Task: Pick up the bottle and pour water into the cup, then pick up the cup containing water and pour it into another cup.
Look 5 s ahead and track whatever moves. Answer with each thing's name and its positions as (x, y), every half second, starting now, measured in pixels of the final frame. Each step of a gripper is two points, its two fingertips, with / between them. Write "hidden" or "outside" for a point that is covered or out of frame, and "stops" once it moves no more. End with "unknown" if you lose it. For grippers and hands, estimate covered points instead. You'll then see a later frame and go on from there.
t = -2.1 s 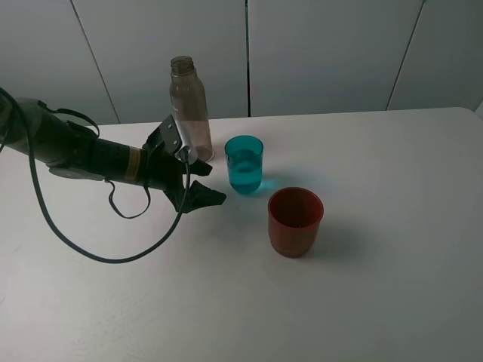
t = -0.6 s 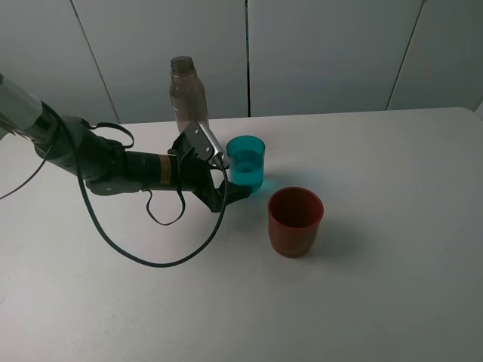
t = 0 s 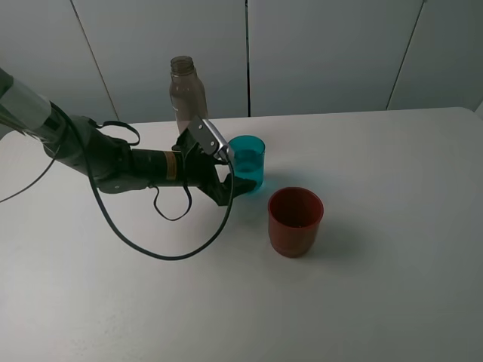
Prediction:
teal translucent cup: (247, 164) (247, 164) (247, 164) (248, 164) (249, 163) (250, 163) (253, 161) (256, 155) (260, 146) (266, 140) (275, 137)
black robot gripper: (257, 183)/(242, 156) (261, 181)/(247, 155) (265, 179)/(250, 153) (269, 174)/(253, 150) (273, 170)/(255, 147) (274, 168)/(258, 147) (275, 168)/(261, 150) (277, 164)/(263, 146) (281, 157)/(267, 139) (285, 155)/(272, 134) (290, 159)/(281, 127)

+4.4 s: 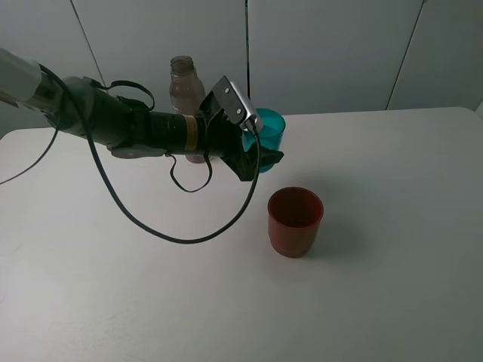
teal translucent cup: (264, 140) (274, 138) (283, 136) (286, 137) (289, 137) (292, 145) (294, 155) stops
black robot gripper: (284, 154)/(270, 135) (289, 158)/(279, 129) (295, 162)/(288, 123) (297, 165)/(291, 121) (297, 166)/(294, 119) (297, 174)/(297, 126) (295, 182)/(303, 135) (292, 183)/(304, 137) (290, 182)/(305, 139) (289, 180)/(306, 138) (288, 178)/(308, 138)

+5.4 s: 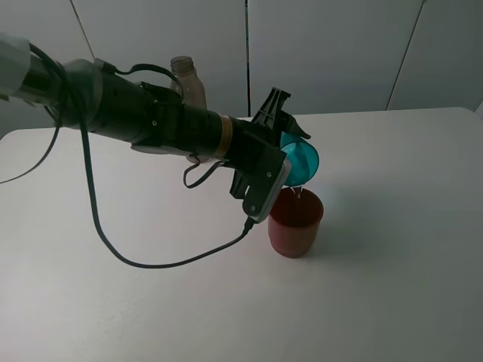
teal translucent cup: (296, 158) (297, 155) (300, 152) (300, 149) (301, 148) (303, 146) (306, 142) (309, 140) (310, 139) stops
black robot gripper: (288, 176)/(311, 137) (290, 171)/(314, 134) (294, 167)/(320, 131) (295, 165)/(321, 130) (298, 164)/(325, 130) (301, 162)/(328, 130) (306, 158)/(334, 127) (309, 156)/(339, 126) (311, 156)/(342, 127) stops

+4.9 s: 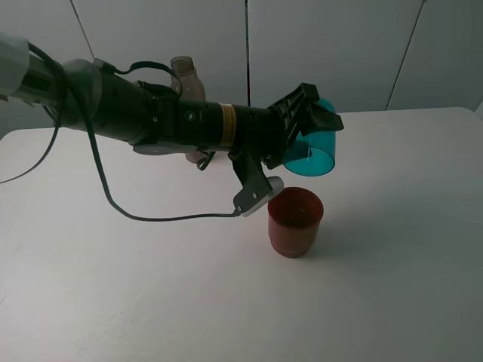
teal translucent cup: (311, 137) (316, 135) (321, 124) (304, 100) (296, 102) (291, 109) (288, 122) (283, 133) (280, 140) (278, 141) (276, 141)
black robot gripper: (312, 154)/(344, 127) (317, 153)/(343, 115) (328, 151)/(334, 97) (326, 128)/(314, 88) (320, 118)/(303, 91) (315, 117)/(295, 99) (311, 128)/(293, 111) (304, 136)/(287, 121) (301, 144)/(285, 128) (302, 147)/(280, 126) (302, 132)/(275, 112)

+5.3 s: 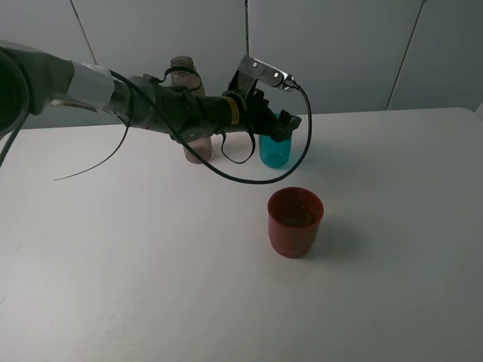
black robot gripper: (301, 119)/(272, 101) (302, 79)/(271, 64) (260, 27)/(232, 19) (207, 12)/(184, 5) (171, 18)/(151, 8) outside outside outside outside outside outside

